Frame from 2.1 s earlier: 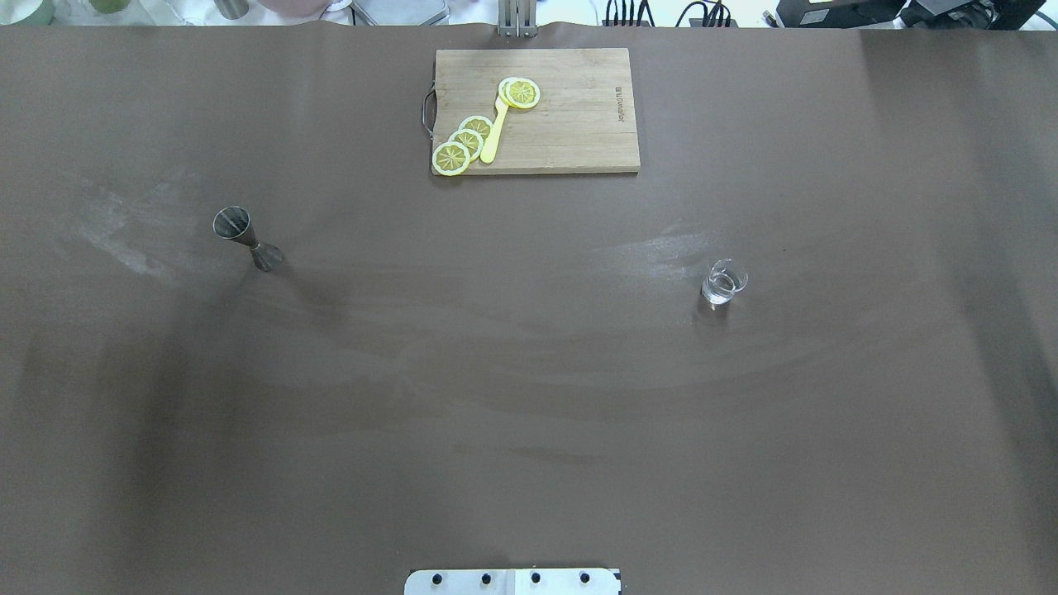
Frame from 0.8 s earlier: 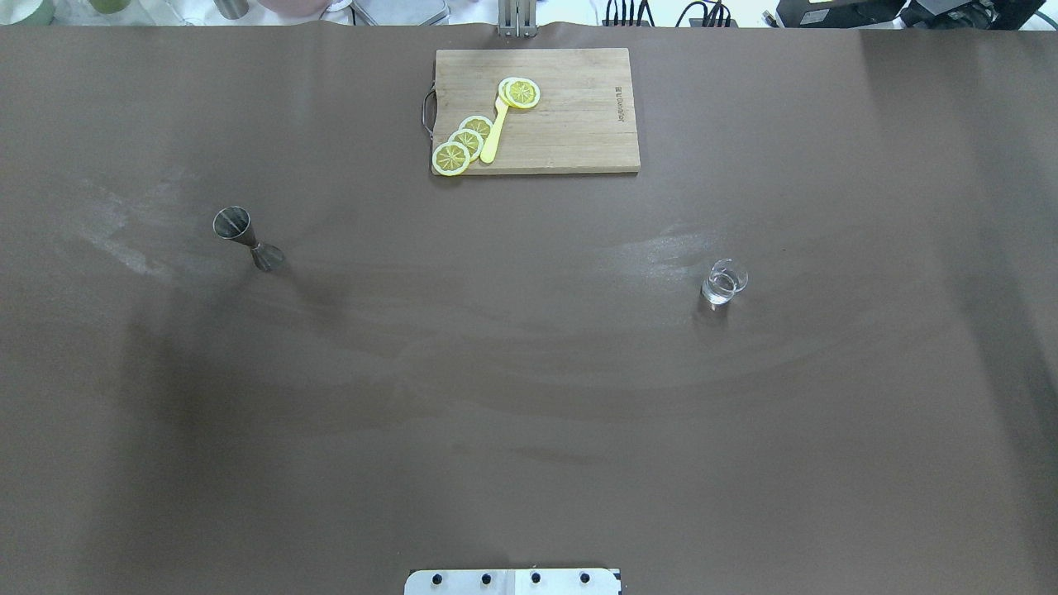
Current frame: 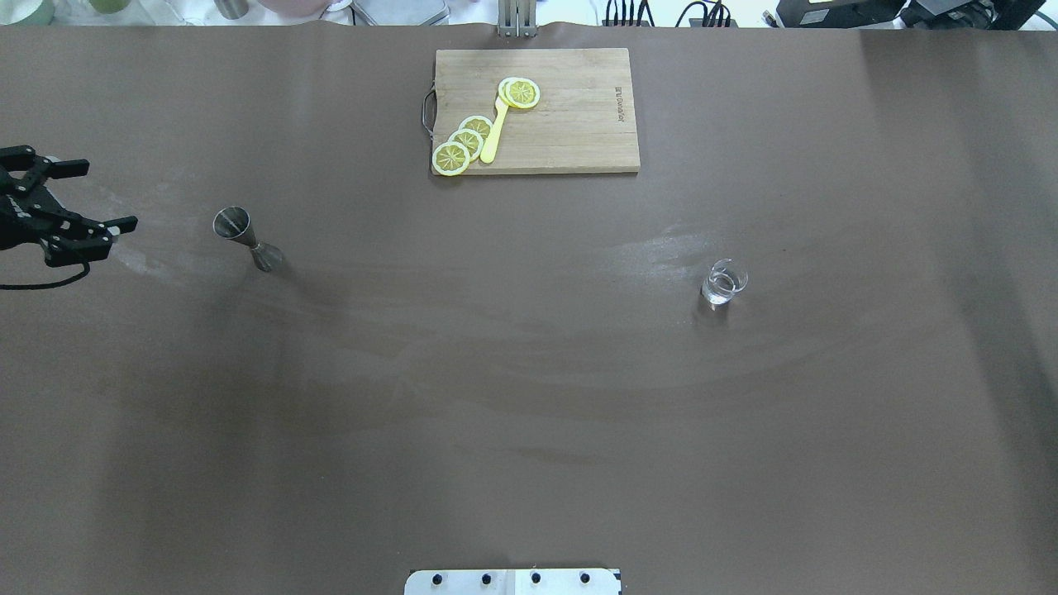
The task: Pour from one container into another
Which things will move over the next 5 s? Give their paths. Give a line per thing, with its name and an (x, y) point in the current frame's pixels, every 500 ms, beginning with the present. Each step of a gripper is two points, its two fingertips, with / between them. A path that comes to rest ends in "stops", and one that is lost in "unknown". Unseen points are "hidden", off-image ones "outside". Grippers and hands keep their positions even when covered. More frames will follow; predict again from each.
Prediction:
robot's left gripper: (89, 169)/(134, 221) (103, 190)/(154, 230) (122, 215)/(184, 246) (158, 226)/(222, 253) (187, 259)/(252, 280) (193, 264)/(256, 279) (201, 251)/(264, 262) (190, 241)/(254, 245) (193, 245)/(255, 244) (209, 247)/(269, 243) (218, 241)/(273, 237)
robot's right gripper: outside outside (1009, 219)/outside (914, 206)/(959, 194) (839, 230)/(879, 208) (804, 253)/(831, 217) (789, 290)/(808, 241) (823, 323)/(830, 262) (828, 338)/(824, 275) (804, 332)/(799, 270) (784, 322)/(779, 263)

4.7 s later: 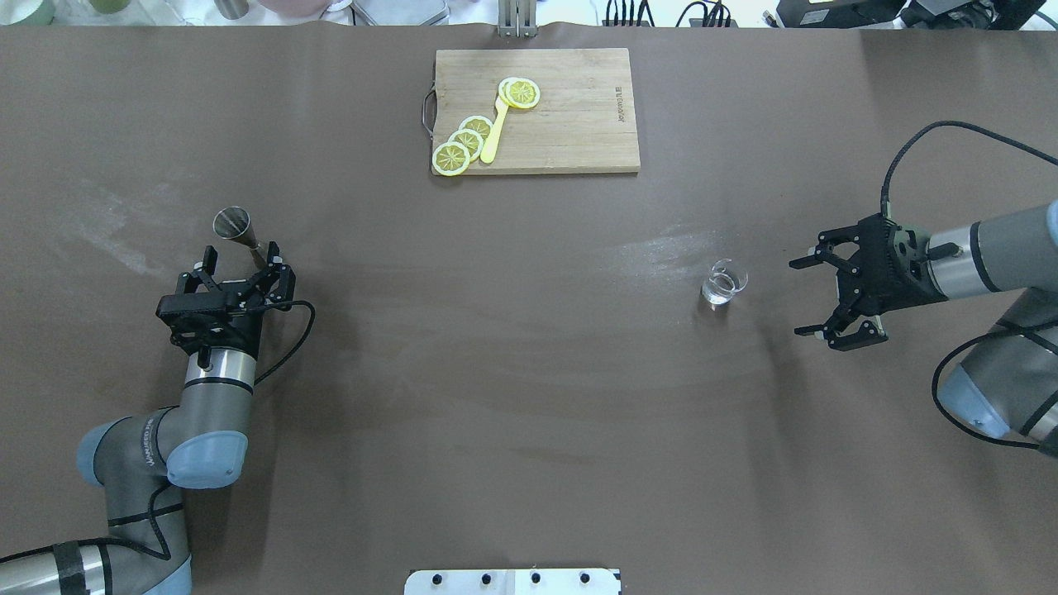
steel double-cone jigger: (250, 240) (250, 240) (250, 240) (253, 234) (292, 202) (389, 186) (475, 169) (505, 167) (513, 177) (528, 187) (543, 197)
small clear glass cup: (724, 283) (724, 283) (724, 283) (724, 283) (724, 283) (724, 283) (724, 283) (725, 285) (734, 273) (752, 243) (771, 212)
robot's left gripper: (217, 246)/(274, 243) (220, 237)/(272, 233) (233, 233)/(273, 229) (247, 229)/(261, 227) (287, 192)/(302, 192) (382, 171)/(397, 173) (476, 162)/(491, 167) (502, 153)/(517, 159) (512, 170)/(527, 176) (546, 187)/(561, 194) (552, 197)/(566, 205)
robot's right gripper: (796, 329)/(791, 268) (775, 317)/(770, 258) (760, 313)/(754, 256) (755, 317)/(747, 260) (744, 298)/(738, 242) (736, 301)/(729, 246) (731, 304)/(724, 254) (727, 309)/(721, 269) (729, 300)/(725, 271) (750, 273)/(746, 244) (771, 238)/(769, 209)

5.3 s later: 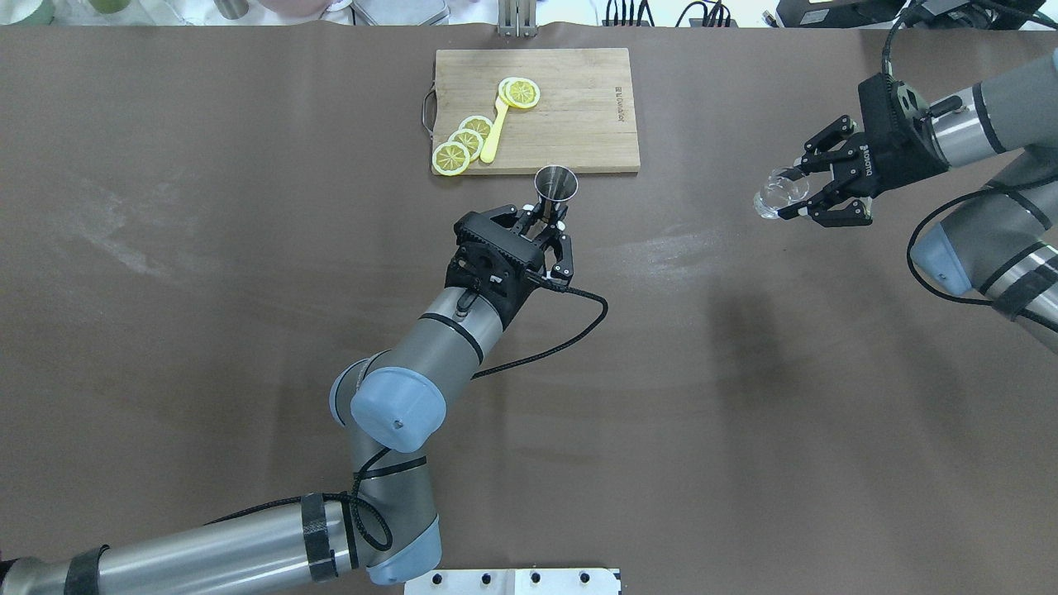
steel double-cone jigger: (552, 203) (551, 203) (548, 203) (545, 204) (542, 207) (537, 210) (535, 211) (534, 211) (533, 212) (532, 215) (527, 220)
small clear glass cup: (782, 193) (763, 161) (747, 128) (734, 100) (703, 91) (671, 98) (652, 120) (633, 142) (617, 163) (611, 173) (594, 176)
robot's left gripper: (552, 199)/(566, 207) (550, 199)/(564, 207) (548, 199)/(561, 207) (545, 200)/(558, 207) (544, 200)/(558, 208) (536, 205)/(550, 213) (534, 206)/(548, 214) (532, 205)/(545, 213) (535, 206)/(549, 214) (535, 209)/(549, 217) (528, 214)/(541, 222)
robot's right gripper: (778, 215)/(775, 184) (759, 185)/(757, 153) (743, 152)/(743, 118) (736, 127)/(735, 92) (699, 118)/(698, 82) (676, 120)/(674, 83) (652, 138)/(649, 101) (638, 164)/(633, 127) (627, 193)/(622, 155) (626, 205)/(622, 168) (608, 206)/(604, 171)

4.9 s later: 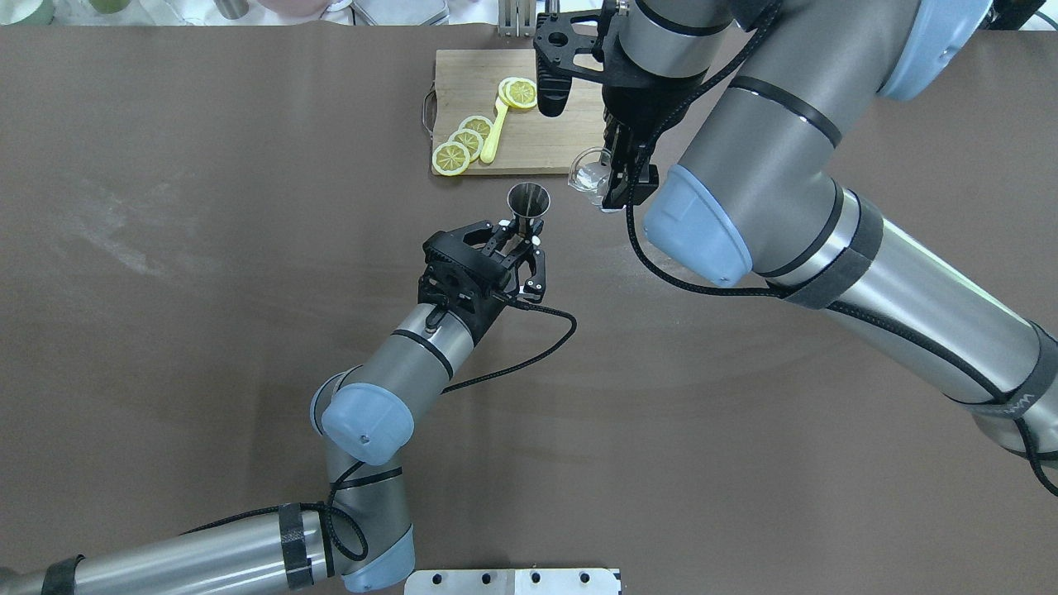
small clear glass cup: (597, 177) (583, 174) (573, 172) (571, 174) hidden hidden hidden hidden hidden hidden hidden
robot's right gripper: (611, 206)/(607, 171) (598, 203)/(595, 169) (584, 198)/(582, 165) (586, 202)/(584, 168) (591, 203)/(590, 170) (593, 202)/(591, 169) (595, 203)/(594, 170) (588, 209)/(587, 176) stops

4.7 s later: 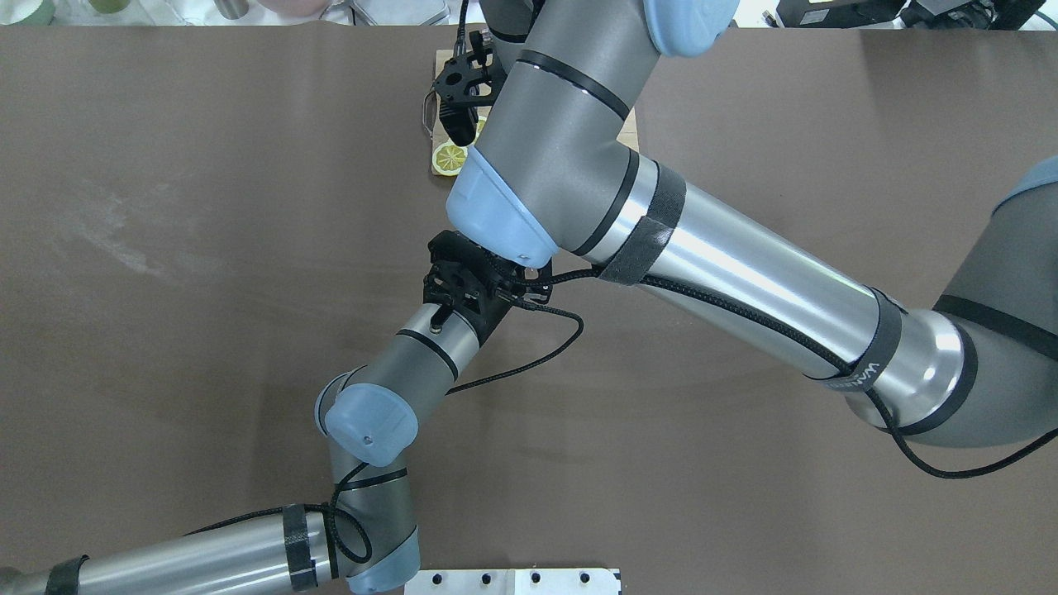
steel double-cone jigger: hidden hidden hidden hidden (534, 221) (525, 224) (487, 227) (445, 216) (348, 201) (237, 205) (146, 219)
small clear glass cup: hidden hidden hidden hidden hidden (655, 143) (694, 148) (745, 154) (780, 150) (791, 154) (787, 174)
robot's left gripper: (536, 214)/(550, 221) (536, 214)/(549, 222) (536, 214)/(549, 222) (536, 214)/(549, 222) (535, 214)/(549, 222) (540, 222)/(553, 230) (510, 223)/(522, 231) (448, 206)/(461, 214) (363, 194)/(375, 202) (240, 186)/(253, 194) (153, 210)/(167, 215)
robot's right gripper: (590, 215)/(587, 183) (589, 212)/(586, 180) (591, 211)/(587, 179) (593, 208)/(589, 175) (624, 187)/(618, 153) (669, 168)/(662, 133) (702, 172)/(694, 137) (748, 180)/(740, 146) (790, 173)/(782, 139) (791, 173)/(784, 141) (787, 195)/(782, 164)

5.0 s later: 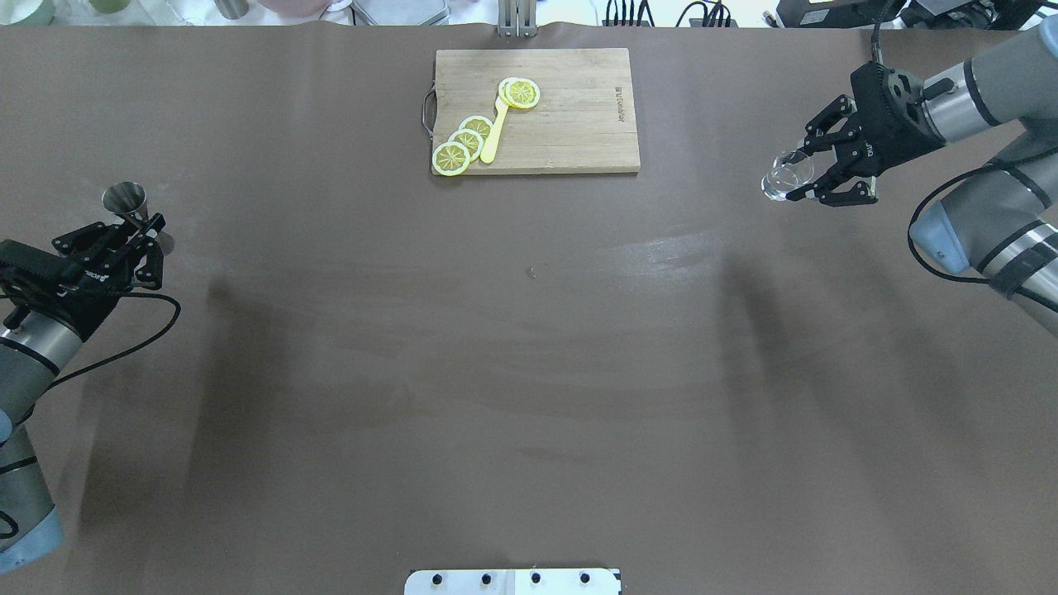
steel double-cone jigger: (142, 220) (117, 257) (104, 260) (104, 270) (99, 266) (120, 263) (126, 264) (126, 259) (130, 257) stops
small clear glass cup: (787, 175) (768, 210) (775, 242) (785, 256) stops
robot's left gripper: (152, 212)/(165, 217) (124, 248)/(138, 251) (108, 252)/(122, 253) (110, 262)/(124, 262) (101, 257)/(116, 256) (122, 252)/(137, 249) (126, 255)/(140, 252) (125, 248)/(140, 246) (128, 242)/(142, 239) (127, 245)/(147, 240) (107, 254)/(169, 240)
robot's right gripper: (786, 196)/(781, 166) (762, 228)/(757, 198) (768, 259)/(764, 229) (786, 273)/(781, 244) (786, 273)/(782, 244) (786, 275)/(781, 240) (792, 284)/(785, 228) (789, 274)/(782, 218) (794, 249)/(796, 198) (827, 153)/(855, 130) (911, 86)/(962, 87)

